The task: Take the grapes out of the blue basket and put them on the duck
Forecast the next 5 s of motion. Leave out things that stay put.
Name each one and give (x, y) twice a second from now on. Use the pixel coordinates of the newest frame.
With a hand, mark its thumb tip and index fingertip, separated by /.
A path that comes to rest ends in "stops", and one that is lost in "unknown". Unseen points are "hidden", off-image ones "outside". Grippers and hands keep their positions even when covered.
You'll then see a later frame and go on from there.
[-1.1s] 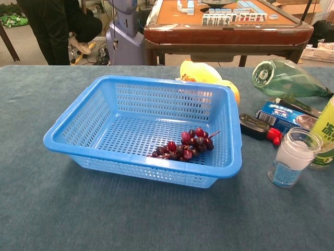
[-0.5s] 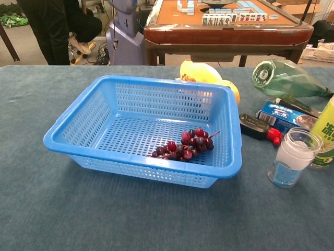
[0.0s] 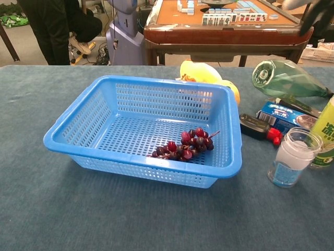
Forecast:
bunch of red grapes: (184, 146) (184, 146) (184, 146) (182, 146) (182, 146) (183, 145) (181, 141) (172, 124) (180, 60) (210, 47) (215, 61)
white five-fingered robot hand: (333, 36)/(284, 7) (213, 80)/(172, 47) (179, 132)/(139, 102) (170, 143)/(141, 128) (178, 149)/(139, 123) (185, 158)/(145, 130) (171, 151)/(156, 140) (156, 129)/(147, 120) (163, 58)/(156, 45) (196, 44)/(191, 30) (212, 48)/(201, 35)

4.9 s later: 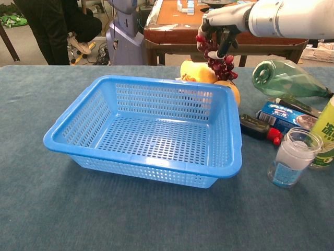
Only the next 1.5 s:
bunch of red grapes: (217, 58) (208, 69) stops
white five-fingered robot hand: (209, 54)/(201, 41) (240, 27)/(221, 17) (319, 18)/(297, 18) outside

